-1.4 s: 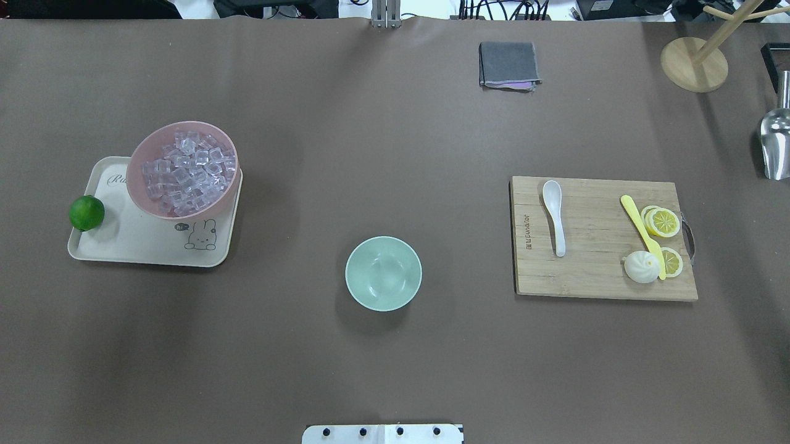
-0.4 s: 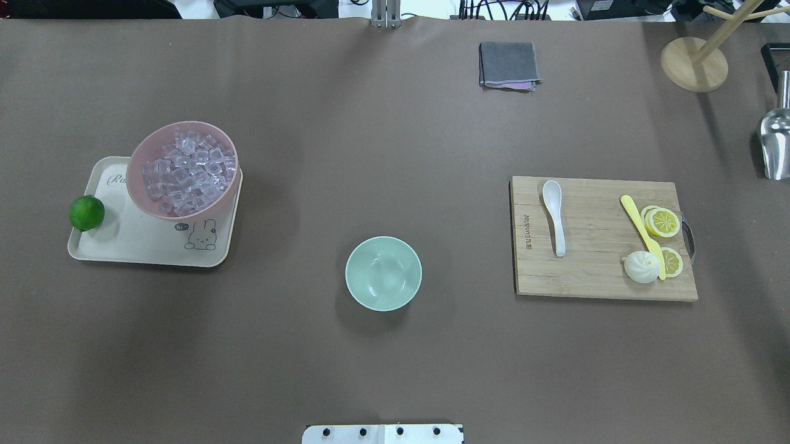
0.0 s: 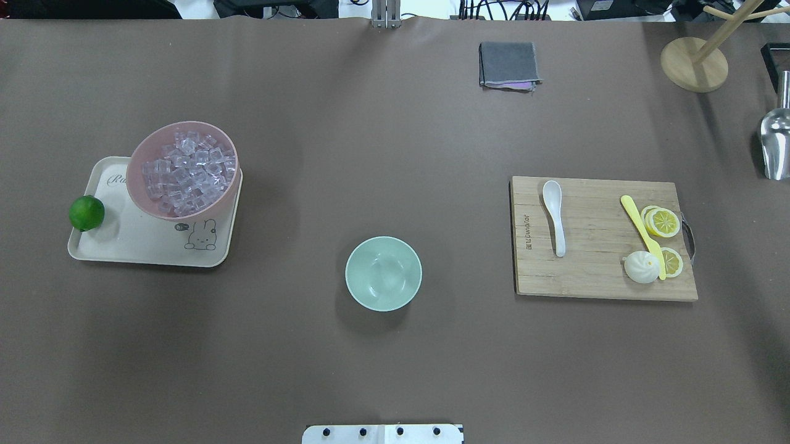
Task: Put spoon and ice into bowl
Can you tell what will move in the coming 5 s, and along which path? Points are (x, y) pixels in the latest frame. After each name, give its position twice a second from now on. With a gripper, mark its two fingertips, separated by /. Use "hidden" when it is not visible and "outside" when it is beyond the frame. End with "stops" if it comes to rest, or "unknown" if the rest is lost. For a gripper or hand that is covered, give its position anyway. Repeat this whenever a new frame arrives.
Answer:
robot's left gripper: outside outside outside outside (36, 102)/(73, 125) (134, 135)/(171, 153) (173, 158)/(211, 176) (186, 171)/(216, 184) (188, 173)/(213, 184) (188, 174)/(211, 184) (197, 176)/(205, 180)
robot's right gripper: outside outside outside outside (689, 145)/(735, 132) (621, 167)/(669, 160) (599, 177)/(649, 172) stops

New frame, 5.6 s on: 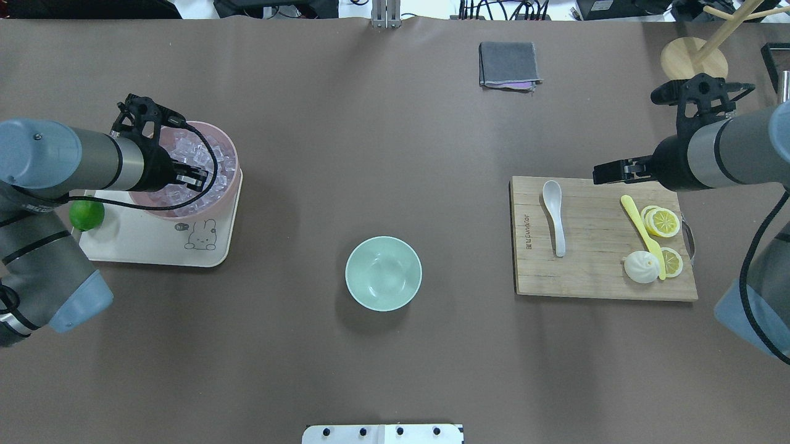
robot's left gripper: (201, 174)/(206, 176) (182, 165)/(215, 181) (164, 153)/(200, 169) (163, 146)/(200, 161) (168, 145)/(203, 160) (169, 150)/(205, 164) (172, 155)/(204, 168) (178, 157)/(200, 167) (189, 160)/(195, 162) (194, 159)/(194, 160) (190, 158)/(201, 162)

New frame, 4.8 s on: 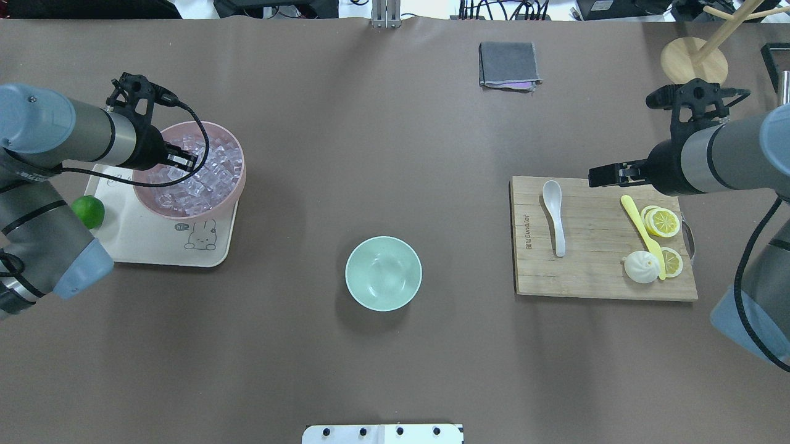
clear ice cube: (186, 174) (186, 174) (186, 174) (186, 174) (186, 174) (188, 173) (210, 164) (257, 177) (336, 236) (378, 274) (380, 266)
robot's left gripper: (194, 160)/(195, 160) (175, 154)/(203, 166) (158, 157)/(194, 172) (162, 162)/(193, 173) (169, 166)/(191, 174) (176, 168)/(188, 172) (183, 160)/(195, 163) (252, 164)/(265, 165) (339, 235)/(352, 235) (367, 277)/(380, 278) (369, 280)/(393, 282)
robot's right gripper: (592, 181)/(642, 176) (592, 181)/(642, 177) (591, 183)/(641, 178) (590, 184)/(639, 180) (590, 184)/(639, 180) (589, 184)/(639, 180) (587, 182)/(636, 178) (585, 182)/(635, 178) (582, 183)/(633, 181) (573, 183)/(623, 183) (565, 181)/(615, 182)

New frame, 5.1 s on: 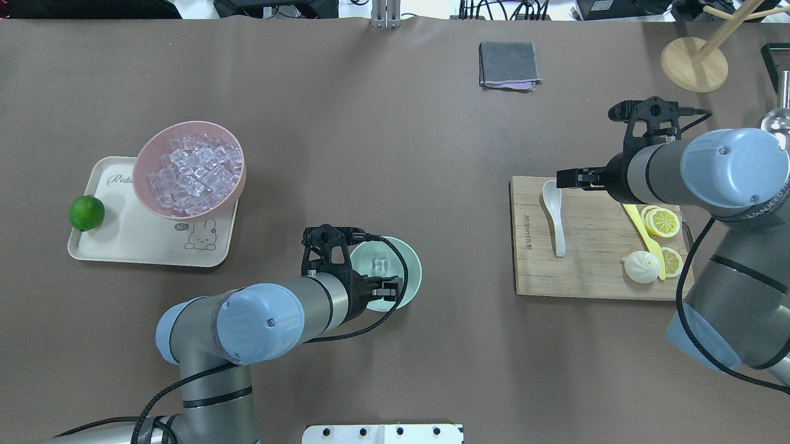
white ceramic spoon: (554, 215) (554, 215) (554, 215) (554, 215) (554, 215) (554, 215) (554, 215) (554, 215) (555, 214) (550, 211) (515, 211)
robot's left gripper: (369, 279)/(395, 281) (354, 244)/(387, 245) (207, 156)/(238, 160) (41, 129)/(72, 146) outside/(26, 152) stops
robot's right gripper: (565, 182)/(614, 182) (557, 182)/(605, 183) (549, 196)/(597, 195) (547, 216)/(593, 214) (542, 230)/(579, 228) (548, 234)/(571, 234) (549, 235)/(572, 235) (551, 235)/(571, 234) (554, 235)/(568, 235) (551, 233)/(560, 233) (522, 230)/(532, 230)

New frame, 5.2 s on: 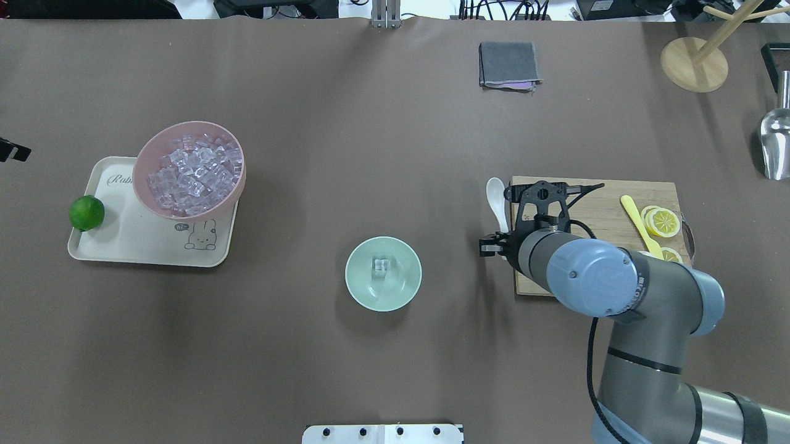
white ceramic spoon: (499, 212) (443, 228) (403, 260) (389, 286) stops
robot's left gripper: outside/(26, 154) outside/(27, 155) outside/(27, 157) outside/(26, 160) outside/(24, 160) outside outside outside outside outside outside
robot's right gripper: (501, 236)/(511, 235) (454, 249)/(463, 244) (418, 279)/(426, 272) (390, 294)/(410, 277) (400, 238)/(445, 214) (506, 142)/(554, 132) (655, 113)/(704, 101) (768, 140)/outside outside outside outside

